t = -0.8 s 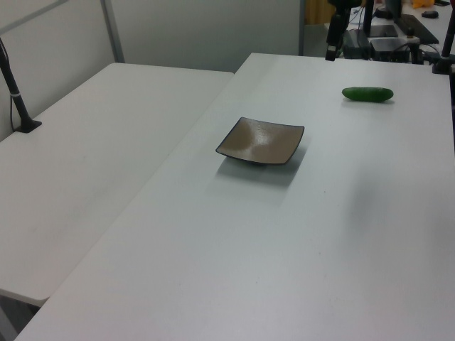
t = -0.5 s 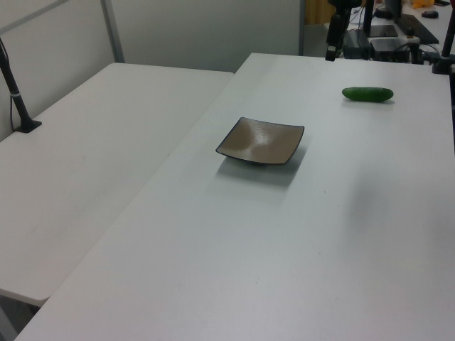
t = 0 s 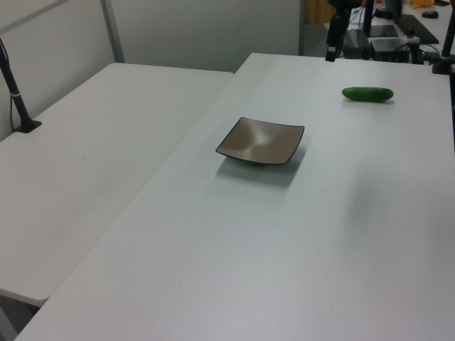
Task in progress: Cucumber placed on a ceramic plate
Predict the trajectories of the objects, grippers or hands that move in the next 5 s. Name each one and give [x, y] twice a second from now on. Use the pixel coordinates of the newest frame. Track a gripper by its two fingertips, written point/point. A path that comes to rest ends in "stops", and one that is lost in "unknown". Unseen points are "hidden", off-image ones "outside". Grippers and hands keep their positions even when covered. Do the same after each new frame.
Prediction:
green cucumber: [368, 94] [368, 94] [368, 94] [368, 94] [368, 94] [368, 94] [368, 94] [368, 94] [368, 95] [367, 87] [366, 68]
gripper: [337, 51]/[330, 62] [343, 54]/[344, 66] [354, 47]/[355, 57] [366, 35]/[362, 46] [370, 52]/[364, 65] [367, 73]/[361, 87] [369, 82]/[364, 98] [369, 88]/[365, 102] [369, 92]/[368, 99] [368, 87]/[367, 94] [365, 63]/[364, 69]

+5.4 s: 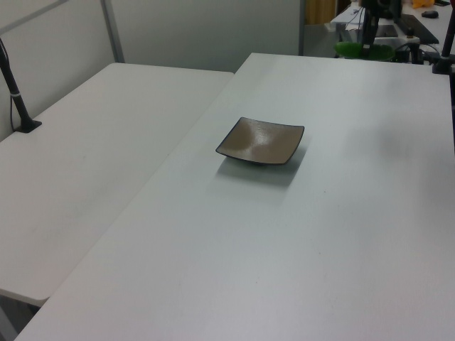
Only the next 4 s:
green cucumber: [365, 51] [347, 61] [303, 75] [276, 105] [260, 128] [258, 138] [257, 143] stops
gripper: [364, 51]/[364, 56] [347, 62]/[347, 66] [304, 76]/[302, 80] [271, 107]/[268, 112] [261, 129]/[257, 135] [261, 134]/[256, 141] [263, 116]/[255, 128] [300, 72]/[294, 81] [353, 38]/[344, 44]

